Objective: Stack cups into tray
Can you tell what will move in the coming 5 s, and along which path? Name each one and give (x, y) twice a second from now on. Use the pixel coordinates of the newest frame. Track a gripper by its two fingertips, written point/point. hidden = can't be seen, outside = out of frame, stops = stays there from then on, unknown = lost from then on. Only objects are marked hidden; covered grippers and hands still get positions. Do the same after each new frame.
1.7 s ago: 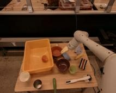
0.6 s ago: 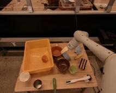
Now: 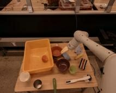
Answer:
robot's right gripper: (69, 52)/(61, 54) (69, 52)/(61, 54) (71, 53)/(63, 55) (77, 60)/(67, 64) (78, 63)/(68, 67) (81, 65)/(71, 68) (78, 68)/(71, 69) (78, 69)/(71, 70) (77, 70)/(71, 71) (76, 71)/(71, 71) (75, 71)/(73, 71)

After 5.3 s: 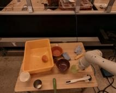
green plastic cup: (75, 69) (72, 62) (59, 61) (51, 63) (45, 65) (45, 65) (36, 65) (34, 66) (26, 70) (24, 72) (23, 73)
robot's right gripper: (77, 69)/(75, 69) (75, 63)/(73, 63) (62, 61)/(60, 62) (49, 63)/(47, 65) (48, 63)/(46, 65) (47, 64)/(45, 65) (40, 65)/(38, 66) (39, 66)/(36, 67) (31, 70)/(28, 71) (29, 72)/(26, 73) (30, 72)/(22, 75)

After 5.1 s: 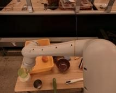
green plastic cup: (23, 73) (23, 74) (24, 76) (24, 77) stops
robot's right gripper: (31, 71)/(22, 75) (35, 70)/(20, 74) (35, 70)/(21, 73) (38, 70)/(24, 73) (42, 69)/(28, 72) (45, 75)/(30, 79) (48, 80)/(34, 83) (48, 81)/(36, 84) (47, 82)/(37, 84) (46, 83)/(36, 85) (43, 84)/(40, 85)

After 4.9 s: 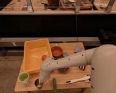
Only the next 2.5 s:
small metal cup: (39, 84) (34, 78) (30, 73) (26, 68) (25, 68) (24, 68)
robot's right gripper: (43, 84)/(39, 85) (41, 80)/(40, 80) (35, 71)/(34, 71) (30, 70)/(29, 70) (29, 69)/(28, 69) (27, 70)/(26, 70)

